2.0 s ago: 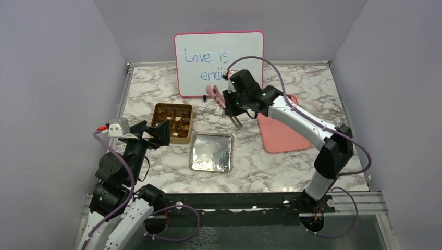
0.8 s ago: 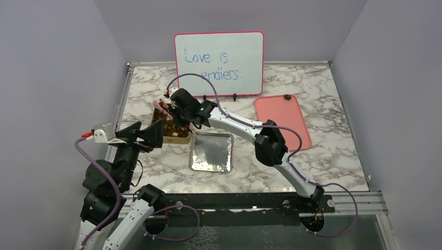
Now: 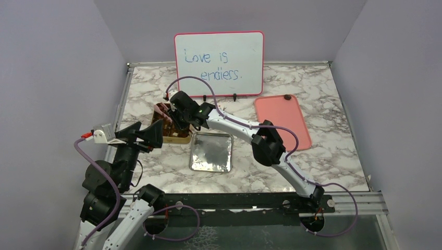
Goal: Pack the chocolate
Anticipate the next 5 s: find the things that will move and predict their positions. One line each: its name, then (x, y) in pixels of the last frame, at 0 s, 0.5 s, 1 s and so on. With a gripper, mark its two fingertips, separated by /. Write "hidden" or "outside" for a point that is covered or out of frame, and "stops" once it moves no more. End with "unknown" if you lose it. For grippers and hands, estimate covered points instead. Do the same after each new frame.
pink-tipped tongs: (175, 118) (175, 118) (175, 118) (177, 115) (178, 113) (197, 117) (241, 139) (251, 145) stops
robot's left gripper: (141, 121)/(161, 119) (140, 121)/(160, 120) (140, 121)/(160, 120) (140, 121)/(160, 120) (140, 121)/(161, 120) (144, 121)/(165, 119) (168, 124)/(189, 123) (178, 130)/(197, 131) (175, 130)/(194, 130) (167, 126)/(187, 126) (159, 126)/(180, 124)
robot's right gripper: (175, 126)/(179, 123) (175, 126)/(179, 122) (174, 126)/(179, 122) (174, 126)/(179, 121) (174, 123)/(179, 119) (197, 120)/(202, 117) (241, 138)/(247, 136) (249, 149)/(255, 148) (243, 150)/(259, 148) (230, 149)/(245, 138) (215, 160)/(222, 141)

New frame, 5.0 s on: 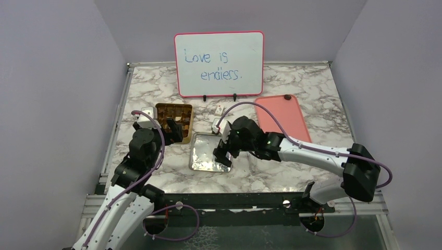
bear-print tin lid with silver inside: (211, 152) (211, 152) (211, 152) (211, 152) (207, 151) (203, 150) (197, 142) (205, 125) (210, 124) (209, 122) (202, 109)
robot's left gripper: (159, 126)/(180, 124) (164, 135)/(178, 125) (161, 138)/(168, 126) (153, 141)/(158, 129) (141, 134)/(144, 121) (136, 127)/(141, 114) (143, 110)/(156, 102) (167, 105)/(179, 111) (184, 112)/(191, 124) (193, 115)/(195, 125) (192, 119)/(192, 121)
robot's right gripper: (215, 160)/(222, 141) (220, 161)/(224, 147) (220, 163)/(220, 154) (221, 172)/(219, 163) (220, 176)/(218, 166) (217, 170)/(217, 170) (208, 153)/(208, 153) (215, 126)/(215, 126) (213, 123)/(213, 123) (211, 124)/(211, 124) (202, 109)/(210, 100)

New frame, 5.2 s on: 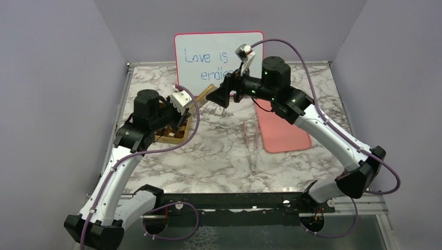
bear-print tin lid with silver inside: (198, 101) (190, 73) (190, 59) (196, 59) (198, 61) (198, 61) (195, 68) (177, 104) (171, 111) (194, 117) (213, 132)
robot's left gripper: (189, 112)/(191, 113) (184, 79)/(185, 79) (185, 68)/(186, 67) (190, 70)/(190, 69) (189, 72)/(189, 70) (175, 81)/(180, 69) (147, 97)/(162, 80) (120, 112)/(130, 94) (125, 115)/(136, 101) (117, 119)/(128, 107) (125, 117)/(135, 107)
robot's right gripper: (206, 97)/(218, 86) (213, 92)/(224, 90) (221, 76)/(223, 83) (224, 71)/(224, 77) (226, 72)/(226, 73) (227, 72)/(227, 73) (217, 78)/(217, 80) (194, 104)/(195, 105) (182, 106)/(183, 107) (208, 103)/(209, 104) (224, 129)/(225, 130)

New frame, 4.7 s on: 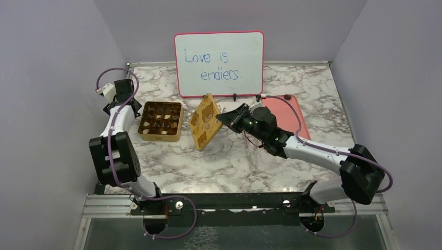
pink-tipped tongs: (251, 146) (251, 146) (251, 146) (251, 146) (251, 146) (251, 146) (251, 146) (251, 146) (251, 143) (244, 135) (234, 128)
gold chocolate box: (161, 121) (161, 121) (167, 121) (172, 122) stops
bear-print tin lid with silver inside: (206, 122) (218, 140) (218, 149) (218, 157) (217, 166) (215, 169) stops
robot's left gripper: (121, 120)/(131, 110) (131, 117)/(140, 108) (145, 123)/(152, 116) (152, 129)/(157, 122) (145, 118)/(152, 109) (164, 113)/(173, 106) (168, 110)/(179, 104) (177, 112)/(188, 106) (181, 112)/(192, 106) (185, 106)/(196, 101) (212, 108)/(222, 101)
robot's right gripper: (217, 116)/(218, 117) (228, 131)/(229, 132) (232, 141)/(233, 142) (235, 144)/(236, 145) (237, 154)/(239, 155) (234, 155)/(237, 156) (235, 151)/(243, 152) (249, 154)/(262, 154) (248, 153)/(261, 152) (245, 144)/(251, 143) (230, 133)/(236, 130)

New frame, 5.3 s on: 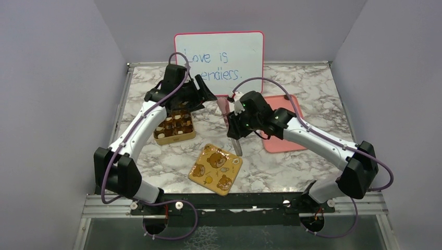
pink-tipped tongs: (229, 126) (222, 123) (217, 115) (211, 104) (216, 115) (220, 118) (220, 111) (215, 107) (213, 104) (210, 115) (209, 125)
gold chocolate box: (173, 122) (173, 122) (173, 122) (173, 122) (173, 122) (173, 122) (173, 122) (173, 122) (173, 122) (178, 128) (182, 132)
robot's left gripper: (205, 106)/(216, 98) (204, 108)/(214, 101) (189, 117)/(200, 111) (160, 111)/(170, 98) (151, 136)/(159, 124) (177, 133)/(189, 128) (161, 138)/(165, 130) (163, 141)/(164, 135) (166, 142)/(167, 137) (166, 143)/(166, 142) (164, 143)/(165, 142)
robot's right gripper: (228, 135)/(233, 132) (223, 133)/(228, 129) (216, 120)/(222, 117) (208, 106)/(212, 101) (207, 113)/(211, 108) (229, 128)/(234, 125) (216, 111)/(222, 108) (215, 112)/(220, 108) (214, 111)/(219, 107) (208, 115)/(213, 111) (211, 131)/(215, 126)

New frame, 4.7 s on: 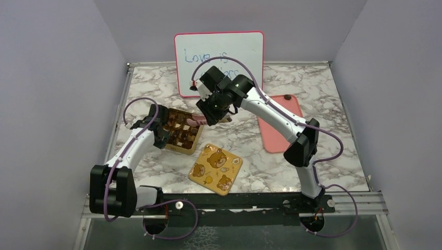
pink-tipped tongs: (209, 120) (210, 128) (210, 131) (210, 131) (211, 132) (211, 133) (211, 133) (211, 133) (212, 134) (210, 135) (214, 128)
robot's left gripper: (165, 143)/(165, 142) (164, 142)/(165, 142) (164, 142)/(165, 141) (164, 141)/(165, 140) (165, 140)/(165, 140) (165, 140)/(165, 140) (165, 140)/(165, 140) (166, 140)/(166, 139) (166, 138)/(167, 138) (166, 138)/(167, 137) (165, 127)/(171, 121)
robot's right gripper: (209, 125)/(213, 120) (210, 132)/(215, 128) (211, 136)/(215, 132) (213, 136)/(217, 133) (212, 134)/(216, 130) (212, 138)/(216, 135) (212, 138)/(216, 134) (212, 138)/(216, 134) (213, 140)/(217, 136) (212, 142)/(215, 140) (216, 136)/(219, 133)

